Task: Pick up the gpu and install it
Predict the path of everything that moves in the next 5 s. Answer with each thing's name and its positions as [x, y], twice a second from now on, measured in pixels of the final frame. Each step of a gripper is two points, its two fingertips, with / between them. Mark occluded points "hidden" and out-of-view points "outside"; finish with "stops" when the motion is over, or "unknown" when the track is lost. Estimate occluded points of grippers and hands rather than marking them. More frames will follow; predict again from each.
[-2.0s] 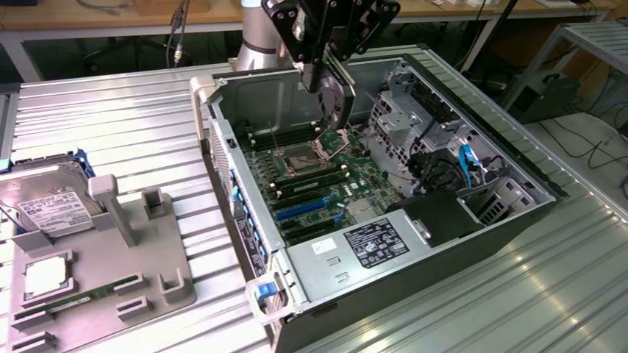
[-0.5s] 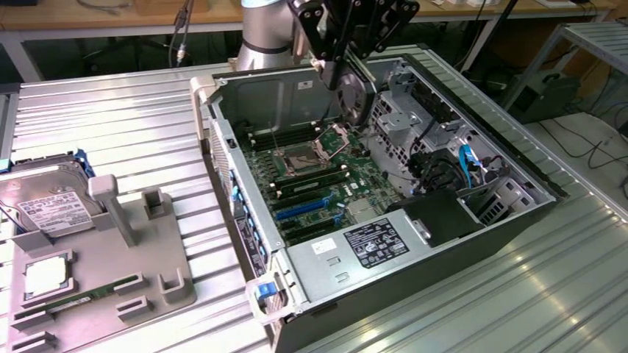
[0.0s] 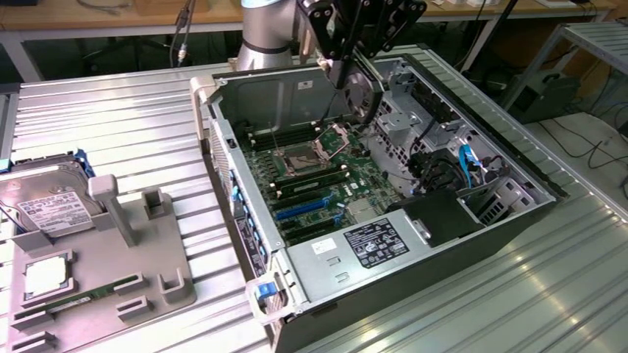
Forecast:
graphics card with black fan: [348, 73] [354, 71] [359, 70] [365, 69] [369, 67] stops
gripper: [352, 82]/[338, 84] [357, 81]/[344, 83] [363, 80]/[349, 83] [369, 79]/[356, 82] [376, 78]/[363, 81] stops

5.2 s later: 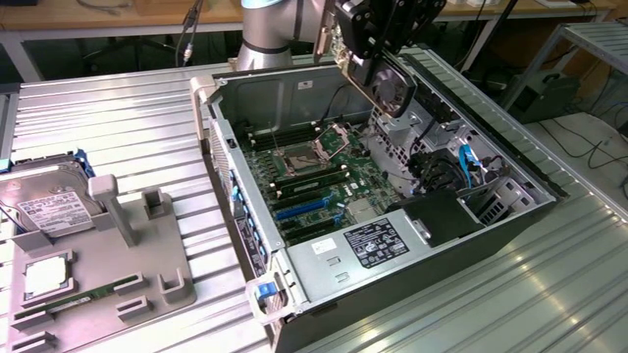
graphics card with black fan: [370, 67] [369, 66] [367, 66] [365, 66] [364, 65] [362, 65] [361, 65] stops

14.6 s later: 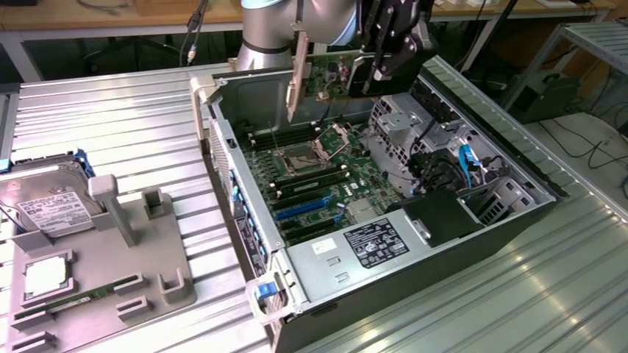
graphics card with black fan: [355, 76] [355, 76] [354, 77] [354, 78] [353, 79] [352, 82] [350, 90] [349, 95] [348, 99] [347, 102] [346, 106]
gripper: [365, 81]/[371, 91] [364, 81]/[371, 91] [364, 81]/[371, 91] [364, 82]/[371, 92] [363, 83]/[371, 93] [361, 87]/[369, 97] [359, 94]/[367, 104] [358, 96]/[366, 105] [358, 97]/[366, 107] [356, 101]/[365, 110] [355, 106]/[363, 115]

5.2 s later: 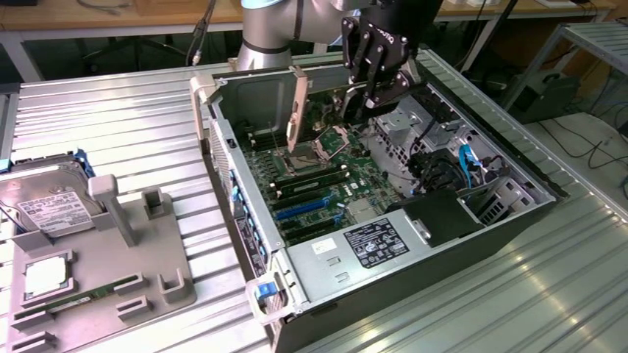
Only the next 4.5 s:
graphics card with black fan: [345, 107] [344, 111] [343, 114] [341, 118] [340, 122] [339, 125] [337, 129] [336, 132] [335, 135] [334, 137]
gripper: [355, 108]/[362, 118] [353, 113]/[360, 122] [353, 114]/[360, 124] [352, 118]/[358, 127] [350, 121]/[357, 131] [349, 125]/[355, 135] [348, 128]/[354, 137] [347, 130]/[353, 140] [344, 134]/[351, 143] [343, 136]/[349, 145]

